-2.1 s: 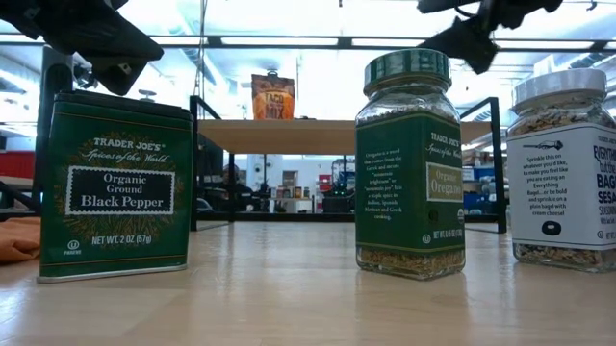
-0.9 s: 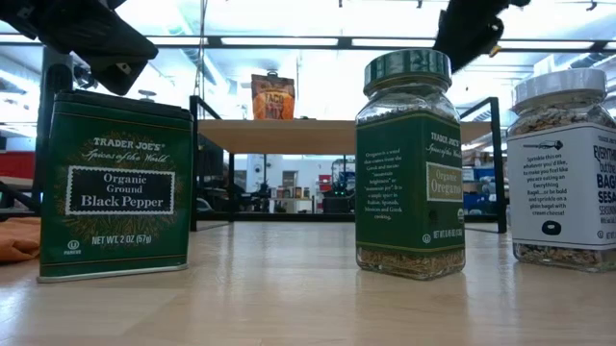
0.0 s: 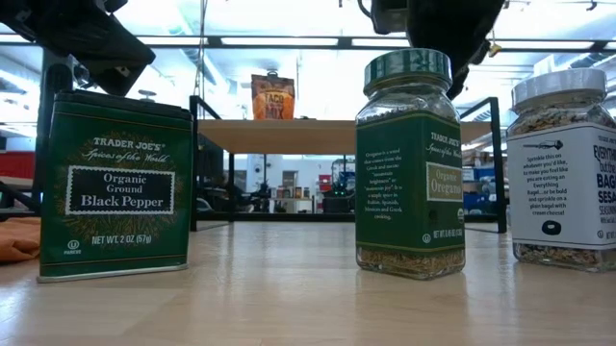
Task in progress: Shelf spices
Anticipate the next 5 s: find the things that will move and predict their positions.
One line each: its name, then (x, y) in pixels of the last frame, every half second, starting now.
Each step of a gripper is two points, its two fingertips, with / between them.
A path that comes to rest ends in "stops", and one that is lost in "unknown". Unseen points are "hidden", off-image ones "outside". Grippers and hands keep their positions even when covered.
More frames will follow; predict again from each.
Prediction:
brown spice jar: hidden hidden hidden hidden (420, 26) (433, 31) (438, 65) (438, 79) (438, 85) stops
robot's left gripper: (153, 57)/(151, 54) (152, 57)/(150, 54) (150, 59)/(148, 56) (150, 59)/(148, 56) (149, 63)/(147, 60) (149, 63)/(147, 60) (149, 64)/(146, 61) (149, 63)/(146, 61) (149, 71)/(147, 69) stops
robot's right gripper: (403, 123)/(407, 136) (422, 153)/(419, 164) (408, 146)/(408, 157) (406, 83)/(405, 102) outside/(412, 11) (420, 10)/(422, 23) (431, 51)/(434, 63) (425, 78)/(430, 90) (426, 74)/(431, 88) (426, 74)/(431, 88) (425, 64)/(431, 78)

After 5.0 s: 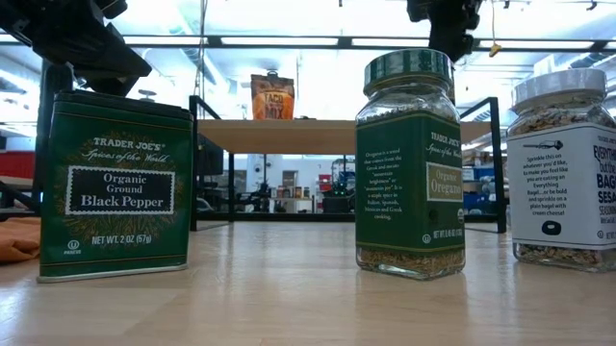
robot's right gripper: (425, 64)/(431, 78) (444, 30)/(451, 49) outside/(479, 11) (573, 53)/(588, 73) (596, 106)/outside (577, 121)/(598, 128) (564, 123)/(593, 134) (574, 149)/(599, 156) outside (613, 184)/(614, 186) (528, 72)/(530, 86)

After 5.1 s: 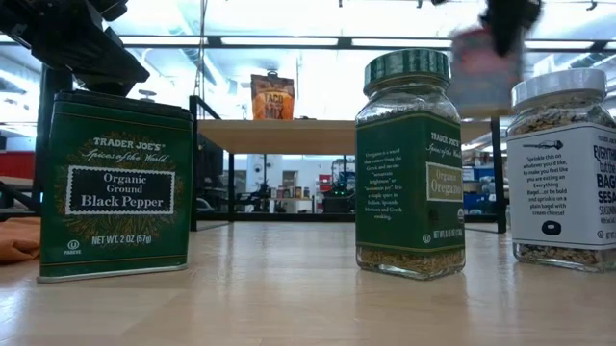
red spice tin: (485, 73) (411, 25) (392, 56) (373, 87) (366, 102) (366, 105) (367, 109) (361, 99) (364, 101) (368, 105) (368, 105)
robot's right gripper: (498, 53)/(501, 69) (418, 25)/(422, 43) (366, 55)/(365, 64) (371, 85)/(368, 91) (369, 104)/(366, 109) (368, 103)/(366, 110) (368, 101)/(366, 109) (362, 91)/(360, 98) (360, 83)/(359, 91) (353, 73)/(353, 77) (352, 67)/(352, 68)

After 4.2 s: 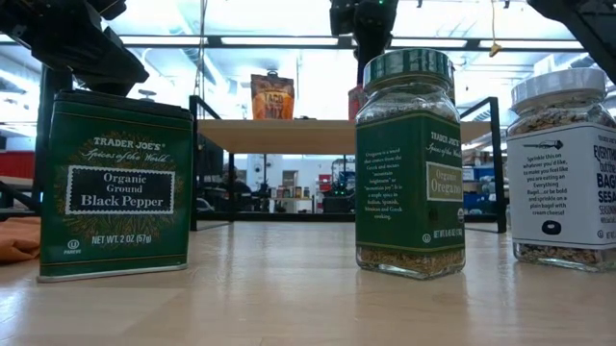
robot's right gripper: (357, 80)/(357, 88) (352, 72)/(352, 73) (360, 27)/(360, 27) outside (367, 49)/(367, 49) (315, 26)/(315, 26) (342, 71)/(342, 71) (359, 83)/(359, 83) (359, 88)/(359, 88) (357, 86)/(357, 86) (357, 94)/(357, 94)

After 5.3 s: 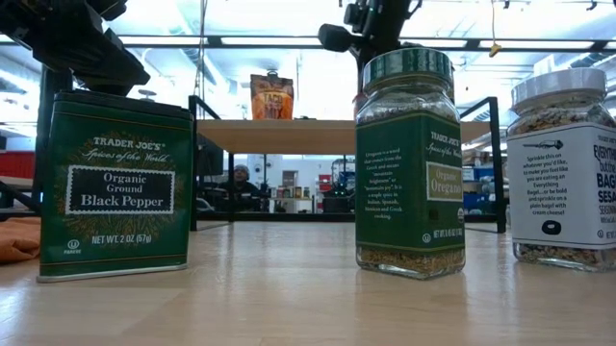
robot's left gripper: (148, 79)/(146, 77) (148, 79)/(146, 77) (148, 79)/(146, 77) (156, 56)/(154, 53) (158, 9)/(158, 8) outside outside outside (181, 35)/outside (165, 112)/(157, 71) (157, 141)/(150, 114)
robot's right gripper: (359, 96)/(359, 96) (354, 94)/(354, 94) (364, 54)/(364, 54) outside (549, 14)/(549, 14) (554, 58)/(554, 58) (553, 58)/(554, 58) (557, 57)/(557, 57) (562, 54)/(563, 54) stops

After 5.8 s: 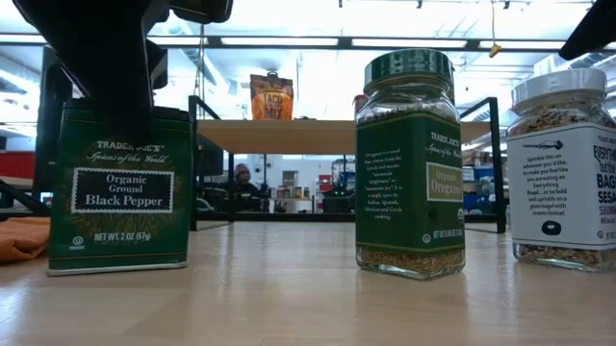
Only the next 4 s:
green black pepper tin: (120, 186) (214, 124) (308, 62) (351, 49) (359, 68) (368, 87) (372, 95) stops
robot's left gripper: (157, 161)/(153, 150) (240, 82)/(239, 67) (339, 9)/outside (354, 38)/(356, 30) (365, 78)/(367, 72) (374, 74)/(378, 68) (368, 84)/(372, 79) (370, 82)/(375, 76) (375, 92)/(382, 84)

